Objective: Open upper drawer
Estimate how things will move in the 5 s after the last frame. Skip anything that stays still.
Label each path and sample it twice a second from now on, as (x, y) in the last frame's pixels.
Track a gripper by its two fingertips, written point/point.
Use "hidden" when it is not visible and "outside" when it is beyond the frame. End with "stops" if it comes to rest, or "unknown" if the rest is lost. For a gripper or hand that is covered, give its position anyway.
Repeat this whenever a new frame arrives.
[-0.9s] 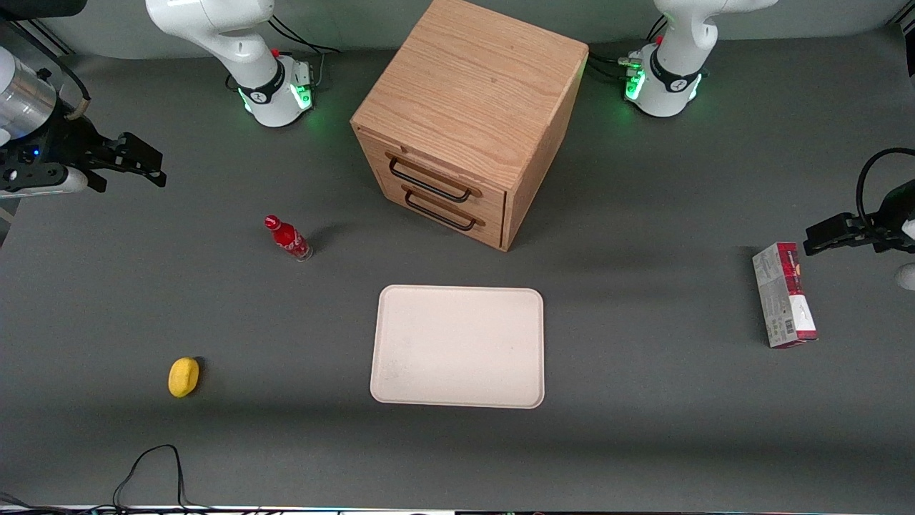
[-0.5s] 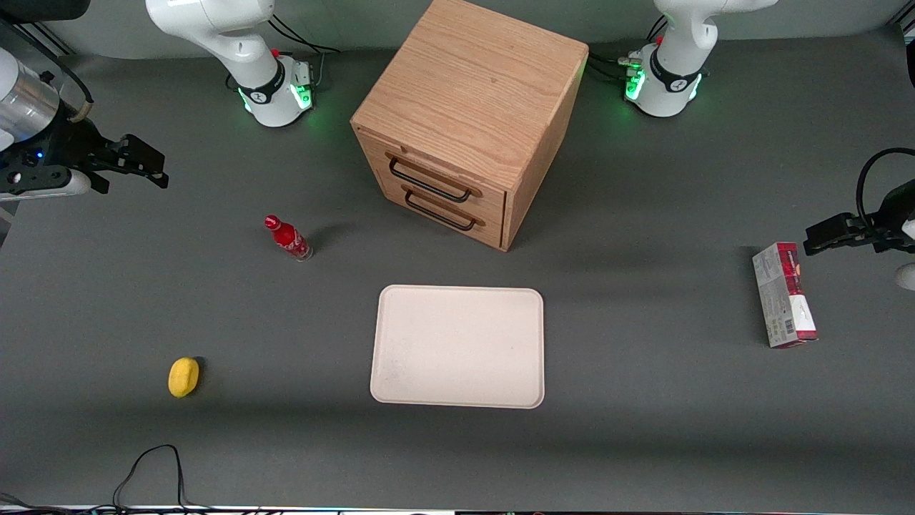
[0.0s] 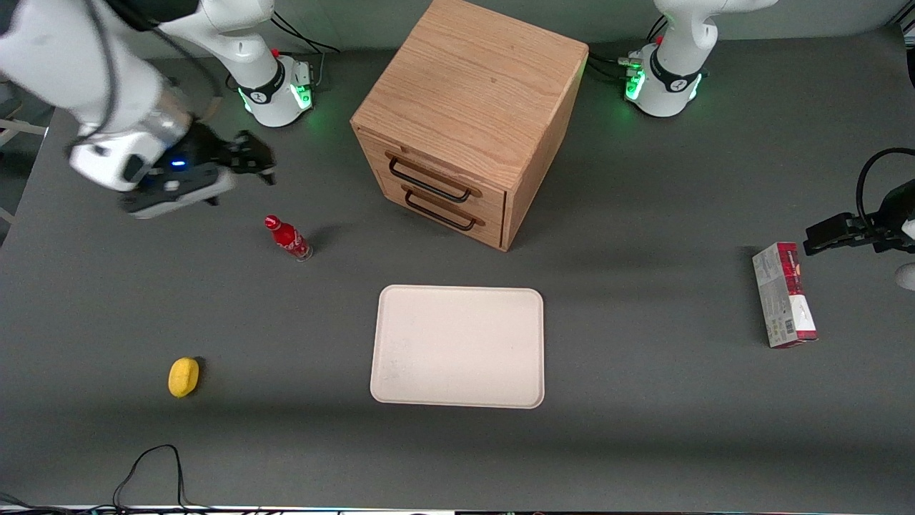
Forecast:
wooden upper drawer with black handle: (459, 133) (459, 133) (459, 133) (459, 133) (459, 133) (452, 145) (432, 177) (415, 204) (405, 222) stops
gripper: (218, 199)/(270, 181) (366, 158)/(405, 122) (396, 181)/(420, 137) (402, 211)/(421, 168) (403, 221)/(421, 180) (402, 236)/(418, 195) (361, 282)/(382, 239) (344, 308)/(367, 267) (324, 330)/(351, 289) (243, 340)/(284, 296) (110, 239)/(164, 219)

